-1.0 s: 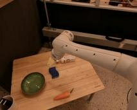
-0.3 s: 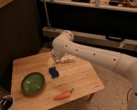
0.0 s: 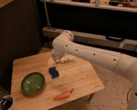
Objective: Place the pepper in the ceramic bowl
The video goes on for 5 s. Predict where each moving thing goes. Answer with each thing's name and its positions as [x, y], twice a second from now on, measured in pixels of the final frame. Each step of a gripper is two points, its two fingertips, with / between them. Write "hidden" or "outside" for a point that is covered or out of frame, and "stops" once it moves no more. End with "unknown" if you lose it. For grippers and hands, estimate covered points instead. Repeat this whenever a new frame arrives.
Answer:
orange pepper: [63, 96] [63, 96] [63, 96] [63, 96] [63, 96] [63, 96] [63, 96] [63, 96] [62, 98] [62, 96] [62, 86]
robot's right gripper: [60, 56]/[49, 66] [60, 56]/[49, 66] [60, 56]/[50, 68] [64, 65]/[55, 79] [66, 70]/[58, 86] [64, 73]/[57, 89] [63, 83]/[56, 99] [65, 88]/[59, 103] [65, 92]/[61, 101] [63, 95]/[62, 99] [67, 85]/[65, 88]

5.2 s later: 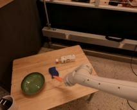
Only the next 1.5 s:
orange pepper: [62, 80] [48, 74] [33, 71] [27, 75]
robot's right gripper: [64, 81]/[62, 84] [51, 73]/[49, 77] [37, 67]/[32, 76] [28, 67]/[22, 80]

